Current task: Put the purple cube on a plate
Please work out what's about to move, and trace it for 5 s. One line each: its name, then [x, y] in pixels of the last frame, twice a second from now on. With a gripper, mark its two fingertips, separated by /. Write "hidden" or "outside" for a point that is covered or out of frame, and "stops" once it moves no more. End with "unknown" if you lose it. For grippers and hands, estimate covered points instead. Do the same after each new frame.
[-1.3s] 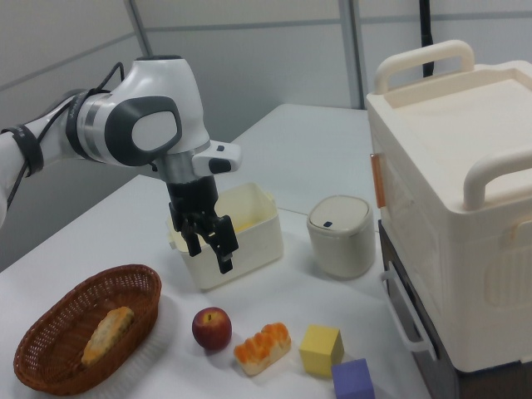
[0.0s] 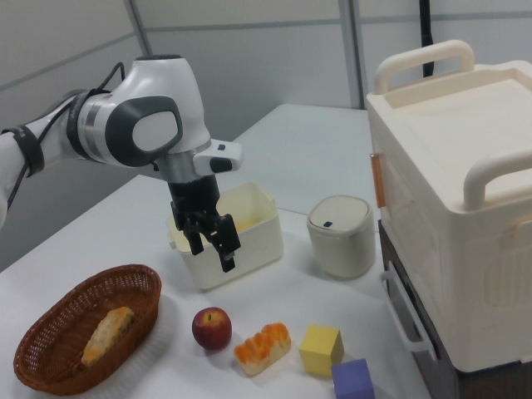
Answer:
purple cube: [353, 385] [353, 385] [353, 385] [353, 385] [354, 385] [354, 387] [363, 395] hidden hidden hidden hidden
gripper: [230, 269]/[201, 254] [269, 290]/[235, 275] [346, 345]/[312, 319] [373, 371]/[354, 334] [370, 397]/[353, 361] outside/[355, 374] outside/[368, 389] outside/[370, 393] outside outside outside

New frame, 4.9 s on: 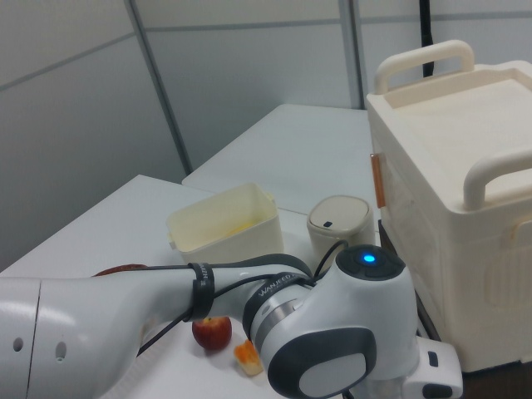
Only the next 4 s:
gripper: outside outside outside outside outside/[328, 394] [300, 343]/[269, 315] [256, 272]/[226, 252] [236, 258]/[204, 243] [237, 258]/[206, 243]

